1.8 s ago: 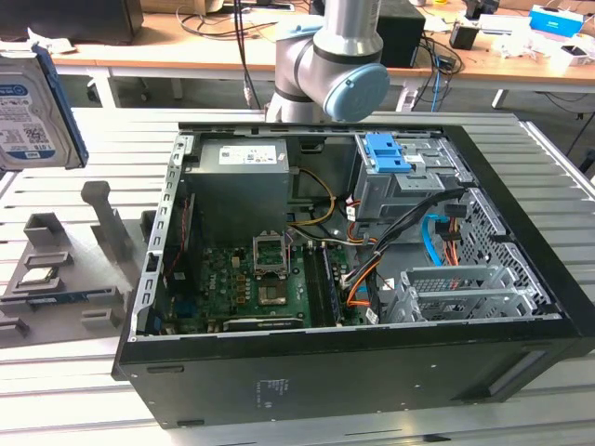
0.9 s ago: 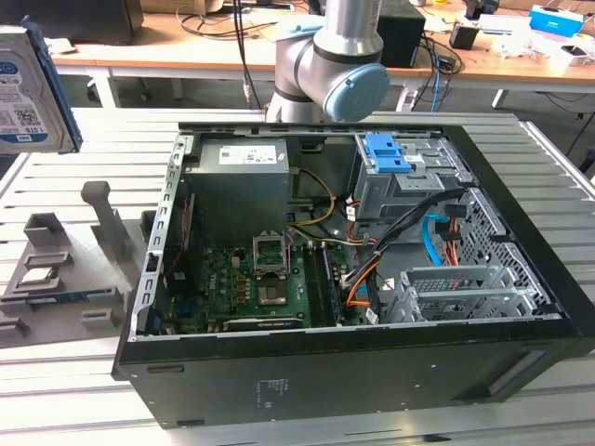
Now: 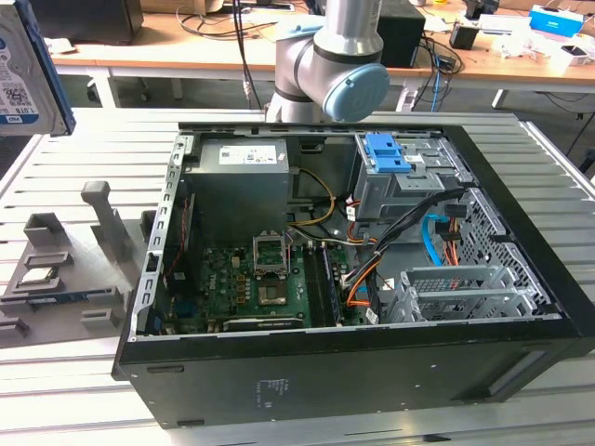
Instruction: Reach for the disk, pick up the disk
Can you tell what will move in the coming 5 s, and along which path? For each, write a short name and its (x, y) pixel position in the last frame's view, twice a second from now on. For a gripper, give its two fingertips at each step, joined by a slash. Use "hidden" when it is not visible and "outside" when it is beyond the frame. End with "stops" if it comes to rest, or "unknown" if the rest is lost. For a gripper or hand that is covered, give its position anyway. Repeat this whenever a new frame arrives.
hard disk in blue caddy: (5, 65) (2, 59) (1, 57) (7, 56) (18, 56) (35, 57) (52, 57) (69, 58) (89, 59) (104, 59) (125, 60)
black Robotiq gripper: outside outside outside outside outside outside outside (23, 41)/(33, 29) (45, 43)/(54, 31) (62, 43)/(70, 31) (86, 44)/(92, 32)

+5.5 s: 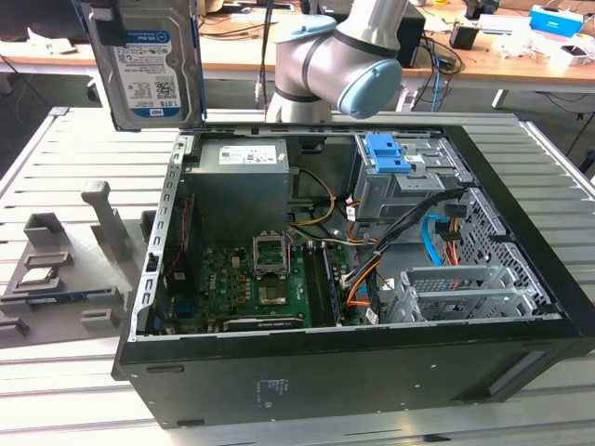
hard disk in blue caddy: (150, 60) (163, 61) (177, 61) (192, 61) (207, 62) (224, 62) (241, 62) (260, 63) (280, 63) (300, 63) (320, 64)
black Robotiq gripper: (113, 45)/(119, 33) (128, 45)/(133, 33) (143, 46)/(148, 33) (160, 46)/(164, 33) (177, 46)/(181, 34) (195, 47)/(198, 35) (215, 47)/(217, 35) (235, 48)/(236, 36) (256, 48)/(256, 36) (277, 49)/(277, 37) (300, 49)/(298, 37)

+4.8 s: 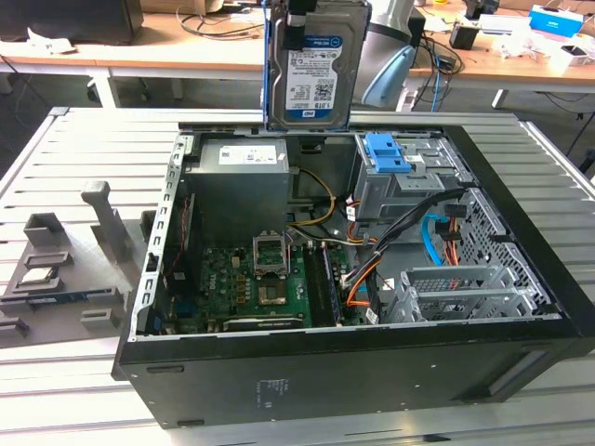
hard disk in blue caddy: (314, 64) (330, 65) (340, 66) (342, 68) (343, 71) (345, 73) (346, 76) (347, 80) (348, 83) (349, 85) (350, 87)
black Robotiq gripper: (293, 49)/(292, 37) (310, 50)/(308, 38) (320, 51)/(319, 39) (322, 54)/(320, 41) (323, 56)/(321, 44) (325, 59)/(323, 46) (326, 62)/(324, 49) (326, 66)/(324, 53) (327, 69)/(325, 56) (328, 71)/(326, 58) (328, 73)/(326, 60)

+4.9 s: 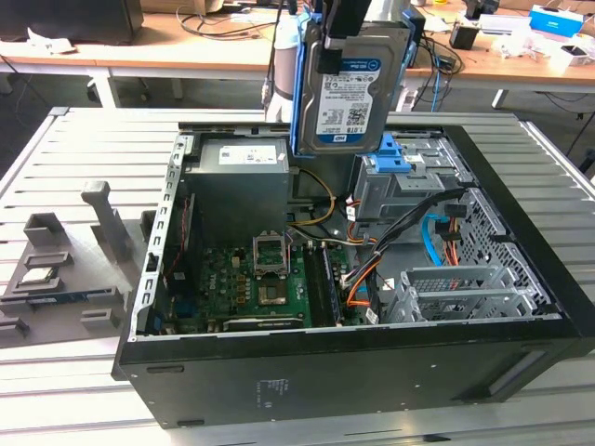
hard disk in blue caddy: (350, 87) (351, 90) (352, 93) (352, 96) (354, 99) (355, 102) (356, 105) (357, 108) (358, 111) (360, 115) (361, 118)
black Robotiq gripper: (328, 73)/(326, 60) (329, 77)/(328, 63) (330, 79)/(329, 66) (331, 82)/(329, 69) (332, 85)/(330, 71) (333, 88)/(331, 74) (334, 91)/(332, 77) (335, 95)/(333, 80) (336, 98)/(334, 84) (338, 101)/(335, 87) (339, 105)/(336, 90)

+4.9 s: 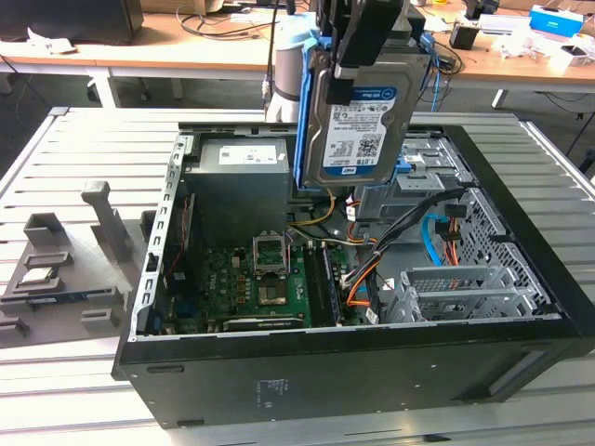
hard disk in blue caddy: (361, 117) (363, 122) (365, 128) (367, 133) (369, 139) (371, 147) (374, 155) (379, 170) (384, 184) (389, 196) (393, 206)
black Robotiq gripper: (338, 104)/(336, 89) (340, 110)/(337, 95) (342, 115)/(339, 100) (344, 121)/(341, 105) (345, 127)/(343, 111) (348, 135)/(345, 119) (350, 144)/(347, 127) (355, 160)/(351, 142) (360, 175)/(356, 156) (364, 187)/(360, 168) (367, 199)/(362, 179)

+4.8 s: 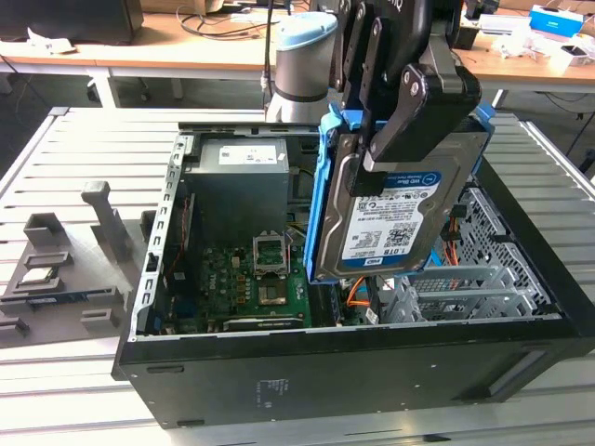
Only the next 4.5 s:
hard disk in blue caddy: (391, 203) (395, 211) (399, 220) (402, 229) (406, 234) (412, 235) (419, 233) (426, 229) (434, 224) (455, 222)
black Robotiq gripper: (366, 195)/(362, 176) (368, 205)/(364, 185) (370, 214)/(366, 194) (372, 224)/(368, 203) (376, 229)/(371, 208) (384, 229)/(379, 208) (394, 228)/(388, 207) (405, 224)/(399, 202) (415, 218)/(408, 198) (440, 216)/(432, 196)

